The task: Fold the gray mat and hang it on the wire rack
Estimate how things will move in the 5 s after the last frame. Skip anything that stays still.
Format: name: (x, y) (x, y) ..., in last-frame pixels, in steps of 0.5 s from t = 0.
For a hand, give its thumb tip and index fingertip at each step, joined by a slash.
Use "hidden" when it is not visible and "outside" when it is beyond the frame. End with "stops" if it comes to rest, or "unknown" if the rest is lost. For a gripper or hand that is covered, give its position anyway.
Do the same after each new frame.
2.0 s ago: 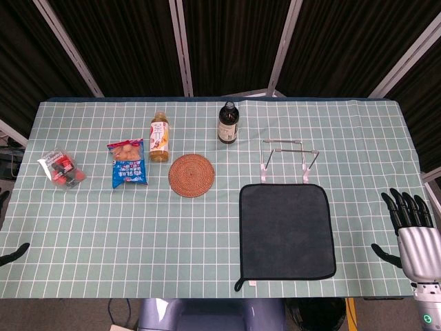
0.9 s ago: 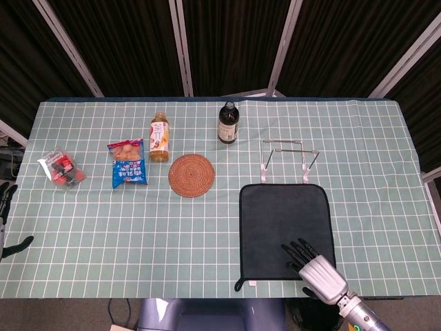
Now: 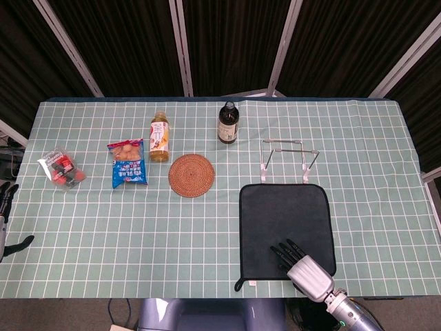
gray and blue mat: (287, 232) (287, 232) (287, 232) (287, 232) (287, 231) (286, 224) (286, 216) (285, 211) (285, 209) stops
right robot hand: (292, 282)/(279, 266) (290, 279)/(279, 265) (288, 274)/(281, 266) (286, 271)/(284, 267) (287, 265)/(285, 261) (285, 233)/(283, 229) (284, 206)/(283, 202) (281, 190)/(280, 186) (282, 183)/(281, 179) (282, 181)/(282, 177) (283, 180)/(283, 176)

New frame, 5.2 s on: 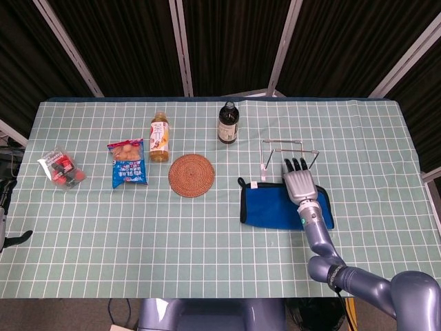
right robot hand: (283, 180)/(283, 176) (285, 185)/(281, 175) (299, 201)/(294, 193) (272, 211)/(264, 202) (245, 214)/(237, 205) (242, 213)/(232, 204) (241, 212)/(230, 204) (240, 212)/(230, 205) (240, 210)/(234, 205) (241, 209)/(236, 205) (242, 209)/(239, 206)

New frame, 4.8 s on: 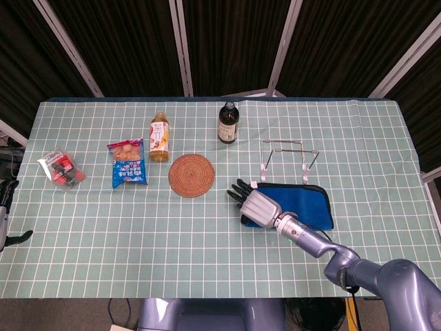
gray and blue mat: (286, 206) (287, 206) (284, 203) (279, 194) (288, 178) (300, 177) (298, 165) (304, 163) (316, 178) (308, 172) (298, 160)
left robot hand: (32, 231)/(19, 181) (33, 231)/(19, 181) (33, 231)/(18, 181) (32, 232)/(16, 181) (29, 235)/(11, 182) (27, 234)/(7, 182) (23, 233)/(3, 181) (23, 233)/(3, 181) (25, 234)/(5, 181) (21, 232)/(1, 180) (20, 231)/(0, 179)
right robot hand: (241, 209)/(238, 205) (243, 209)/(240, 206) (248, 199)/(247, 196) (262, 179)/(265, 172) (291, 166)/(296, 160) (298, 157)/(303, 153) (299, 146)/(305, 143) (309, 144)/(315, 142) (322, 156)/(329, 153) (308, 143)/(316, 142) (300, 128)/(306, 128)

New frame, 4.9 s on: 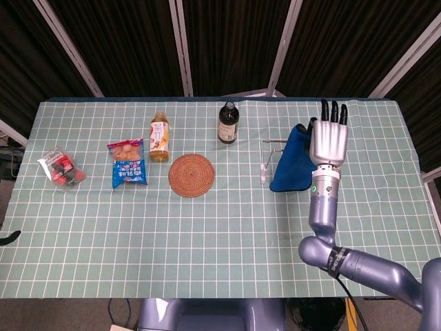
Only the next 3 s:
gray and blue mat: (299, 161) (295, 156) (293, 149) (292, 145) (292, 145) (292, 160) (291, 163)
left robot hand: (20, 231)/(0, 179) (20, 230)/(0, 179) (22, 230)/(2, 179) (24, 230)/(5, 179) (23, 230)/(5, 180) (22, 230)/(4, 181) (26, 229)/(10, 179)
right robot hand: (302, 130)/(308, 130) (293, 122)/(300, 121) (291, 113)/(298, 113) (285, 108)/(293, 108) (281, 110)/(290, 107) (282, 125)/(289, 89) (286, 127)/(293, 80)

